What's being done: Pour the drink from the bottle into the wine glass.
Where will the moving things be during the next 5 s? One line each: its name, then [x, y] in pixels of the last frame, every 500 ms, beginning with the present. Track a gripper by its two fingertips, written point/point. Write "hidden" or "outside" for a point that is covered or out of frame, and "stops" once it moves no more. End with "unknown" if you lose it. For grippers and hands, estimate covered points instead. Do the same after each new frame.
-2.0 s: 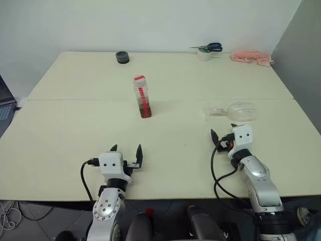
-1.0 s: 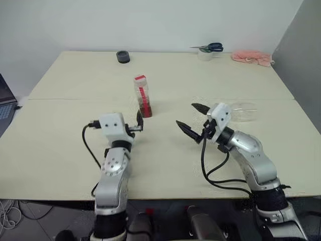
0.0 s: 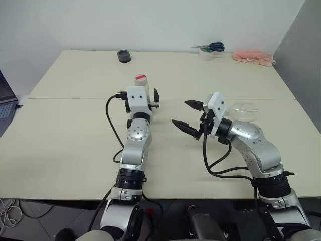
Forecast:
clear bottle with red stripe: [143, 98] [145, 97] [145, 97] [145, 96] [144, 106] [162, 112] [163, 113] [163, 113] [174, 122] [160, 117] [164, 111]
bottle cap with red stripe: [141, 79] [142, 78] [142, 78] [142, 78] [142, 89] [160, 94] [162, 96] [161, 96] [176, 102] [161, 97] [164, 91]
left gripper: [134, 89]/[155, 88] [136, 84]/[156, 84] [138, 83]/[155, 83] [139, 84]/[151, 83] [138, 95]/[152, 98] [157, 101]/[170, 109] [158, 102]/[171, 110] [158, 102]/[171, 110] [171, 106]/[185, 116] [157, 101]/[172, 109] [160, 95]/[174, 103]
right gripper: [171, 119]/[184, 102] [174, 125]/[187, 108] [176, 126]/[188, 109] [175, 117]/[189, 101] [165, 93]/[182, 81] [148, 96]/[168, 84] [151, 97]/[169, 87] [153, 97]/[165, 90] [172, 107]/[173, 95] [184, 93]/[189, 75] [166, 84]/[184, 71]

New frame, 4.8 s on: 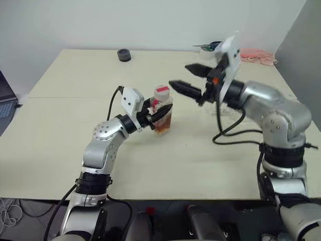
clear bottle with red stripe: [162, 111] [166, 109] [168, 108] [168, 108] [169, 109] [176, 116] [173, 115] [173, 112] [176, 110] stops
bottle cap with red stripe: [162, 92] [167, 90] [169, 89] [170, 89] [170, 89] [179, 97] [175, 96] [175, 92] [177, 90] stops
left gripper: [158, 96]/[173, 104] [162, 94]/[176, 102] [164, 93]/[177, 102] [164, 94]/[178, 102] [165, 94]/[179, 103] [174, 102]/[187, 111] [171, 100]/[184, 108] [170, 98]/[183, 106] [172, 96]/[186, 105] stops
right gripper: [169, 82]/[185, 66] [163, 87]/[183, 77] [160, 90]/[180, 83] [160, 90]/[176, 84] [162, 91]/[175, 84] [174, 102]/[180, 91] [178, 102]/[182, 86] [170, 99]/[181, 81] [165, 95]/[184, 82] [168, 91]/[184, 84] [169, 91]/[179, 83]

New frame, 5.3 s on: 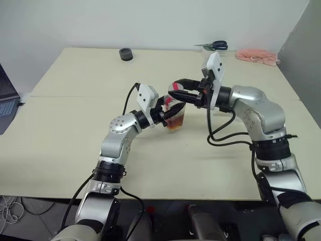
bottle cap with red stripe: [176, 88] [176, 89] [176, 90] [177, 91] [177, 91] [178, 92] [179, 93] [178, 93] [178, 93] [178, 93] [189, 76]
right gripper: [168, 92]/[174, 82] [166, 91]/[174, 78] [162, 90]/[176, 74] [161, 88]/[179, 71] [164, 91]/[182, 73] [168, 94]/[185, 76] [172, 97]/[188, 80] [177, 104]/[192, 86] [174, 103]/[189, 86] [169, 97]/[184, 84] [178, 79]/[191, 70]

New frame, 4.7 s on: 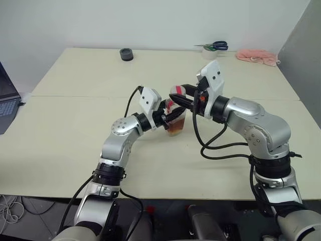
clear bottle with red stripe: [176, 113] [176, 113] [176, 108] [169, 105] [125, 99] [107, 101] [107, 103] [104, 104] [100, 106] stops
bottle cap with red stripe: [178, 92] [196, 65] [241, 136] [241, 137] [244, 139] [245, 139] [245, 140] [242, 138] hidden hidden hidden
left gripper: [173, 99]/[187, 106] [173, 99]/[187, 106] [172, 94]/[187, 102] [165, 92]/[180, 99] [117, 87]/[132, 89] [95, 90]/[115, 91] [95, 112]/[119, 113] [131, 127]/[150, 137] [160, 126]/[174, 144] [160, 124]/[173, 142] [157, 125]/[171, 141]
right gripper: [169, 94]/[181, 85] [185, 68]/[198, 60] [231, 134]/[244, 130] [233, 132]/[252, 124] [169, 118]/[185, 104] [142, 115]/[157, 98] [156, 111]/[171, 96] [190, 114]/[204, 110] [218, 108]/[222, 114] [218, 101]/[221, 115] [221, 104]/[222, 111]

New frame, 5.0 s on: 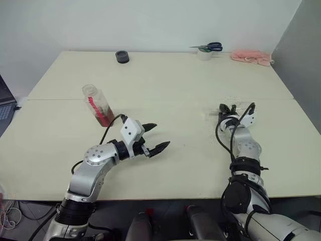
clear bottle with red stripe: [99, 106] [100, 105] [100, 105] [99, 105] [103, 104] [104, 104] [105, 104] [106, 104] [107, 103] [137, 65] [148, 64]
clear wine glass: [233, 111] [182, 101] [164, 99] [167, 101] [171, 102] [172, 102] [172, 102] [172, 102] [172, 102] [175, 102] [172, 102]
left gripper: [157, 125]/[171, 141] [142, 128]/[157, 141] [133, 128]/[150, 140] [128, 127]/[147, 138] [98, 128]/[119, 131] [79, 109]/[104, 111] [85, 102]/[108, 104] [92, 96]/[111, 96] [97, 91]/[114, 90] [134, 54]/[150, 57] [155, 47]/[166, 62]
right gripper: [221, 104]/[222, 111] [177, 107]/[181, 108] [160, 111]/[167, 107] [160, 116]/[172, 109] [185, 132]/[196, 117] [177, 79]/[187, 52] [175, 81]/[185, 54] [172, 84]/[182, 57] [173, 86]/[184, 61] [214, 116]/[230, 97] [209, 125]/[226, 110]

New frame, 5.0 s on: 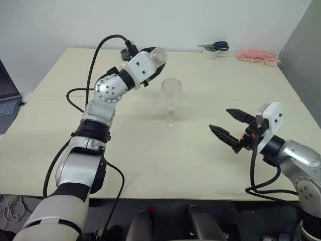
clear bottle with red stripe: [148, 64] [148, 64] [151, 64] [152, 63] [150, 62] [149, 59] [148, 55] stops
left gripper: [155, 47]/[166, 62] [158, 51]/[165, 68] [164, 55]/[163, 72] [167, 57]/[162, 73] [167, 57]/[161, 73] [166, 55]/[159, 71] [166, 52]/[159, 68] stops
right gripper: [209, 125]/[226, 110] [207, 124]/[224, 109] [204, 124]/[221, 108] [202, 122]/[219, 106] [201, 121]/[218, 105] [201, 120]/[218, 104] [201, 119]/[218, 103] [200, 119]/[216, 102] [199, 118]/[215, 101] stops

